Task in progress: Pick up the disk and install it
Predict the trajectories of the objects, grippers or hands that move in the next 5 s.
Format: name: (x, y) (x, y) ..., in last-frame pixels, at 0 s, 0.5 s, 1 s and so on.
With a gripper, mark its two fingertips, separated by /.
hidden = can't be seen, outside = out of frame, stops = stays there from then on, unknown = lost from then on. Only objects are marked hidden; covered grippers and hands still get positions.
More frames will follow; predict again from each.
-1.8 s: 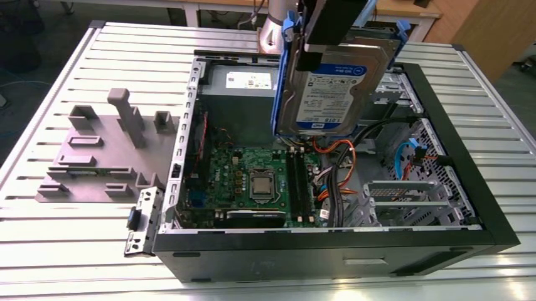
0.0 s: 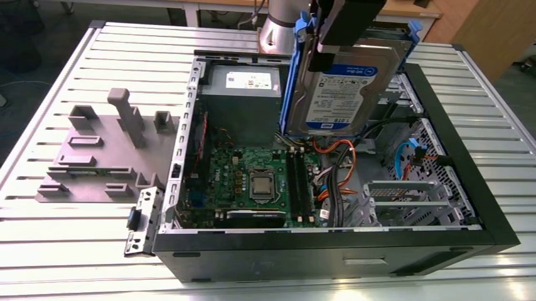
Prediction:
hard disk in blue caddy: (345, 78) (346, 80) (347, 82) (348, 83) (348, 85) (357, 90) (367, 95) (374, 101) (378, 105) (379, 108) (381, 112)
gripper: (315, 52)/(318, 68) (315, 52)/(319, 68) (315, 52)/(319, 68) (315, 53)/(319, 69) (317, 60)/(321, 77) (322, 67)/(326, 84) (340, 70)/(345, 88) (345, 76)/(351, 93) (348, 86)/(354, 105) stops

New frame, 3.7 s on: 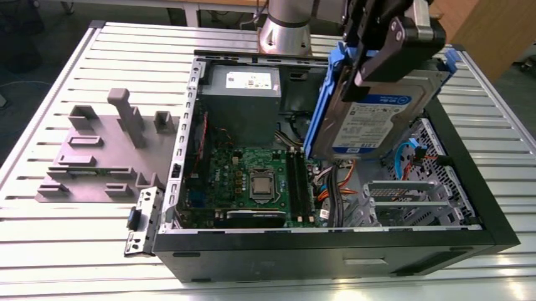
hard disk in blue caddy: (377, 103) (378, 106) (380, 110) (381, 113) (384, 116) (391, 119) (402, 121) (411, 127) (419, 133) (425, 136) (431, 140)
gripper: (346, 80)/(352, 98) (349, 89)/(355, 108) (349, 89)/(355, 109) (349, 90)/(355, 109) (350, 92)/(356, 111) (359, 94)/(366, 113) (372, 96)/(380, 116) (378, 104)/(386, 124) (391, 109)/(400, 130) (404, 113)/(413, 133) (414, 117)/(423, 137)

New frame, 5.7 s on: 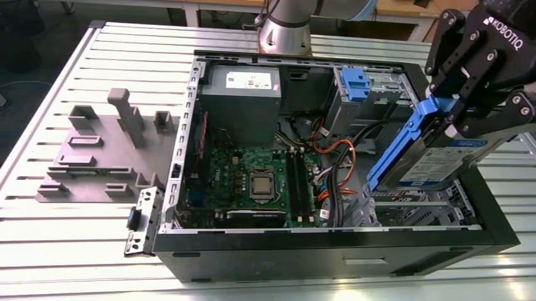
hard disk in blue caddy: (439, 145) (443, 147) (444, 150) (443, 152) (442, 154) (441, 154) (441, 155) (440, 155) (439, 156) (438, 157) (436, 159)
gripper: (424, 121)/(434, 141) (428, 124)/(438, 143) (429, 127)/(439, 146) (429, 129)/(439, 149) (428, 131)/(438, 151) (427, 132)/(437, 152) (427, 133)/(436, 152) (426, 132)/(436, 152) (426, 133)/(435, 153) (425, 135)/(433, 154) (422, 138)/(431, 157)

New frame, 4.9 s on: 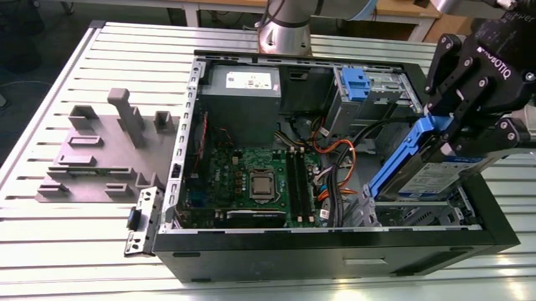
hard disk in blue caddy: (436, 159) (435, 161) (434, 162) (434, 162) (432, 164) (429, 167) (426, 171) (423, 174) (419, 179) (409, 191) (400, 202)
gripper: (423, 137)/(431, 157) (420, 140)/(428, 160) (420, 140)/(428, 160) (420, 140)/(428, 160) (419, 141)/(427, 161) (416, 145)/(424, 164) (413, 149)/(420, 168) (411, 151)/(418, 170) (411, 151)/(419, 171) (409, 150)/(418, 175) (405, 155)/(414, 178)

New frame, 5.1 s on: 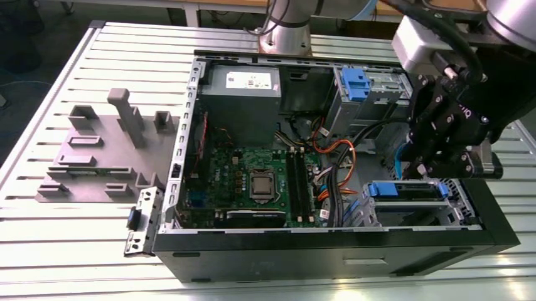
gripper: (405, 157)/(413, 178) (404, 169)/(406, 174) (401, 175)/(402, 175) (398, 178)/(398, 179) (398, 179)/(398, 179) (398, 179)/(398, 179) (398, 179)/(399, 179) (403, 179)/(403, 179) (403, 179)/(404, 179) (405, 178)/(405, 178) (407, 175)/(408, 175)

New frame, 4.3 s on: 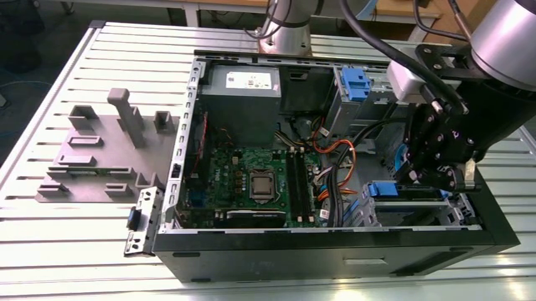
gripper: (404, 179)/(404, 179) (405, 177)/(405, 178) (408, 174)/(409, 174) (409, 174)/(409, 174) (411, 174)/(411, 174) (424, 174)/(424, 174) (434, 174)/(434, 174) (439, 173)/(439, 174) (443, 175)/(443, 175) (448, 173)/(449, 173) (448, 167)/(448, 167)

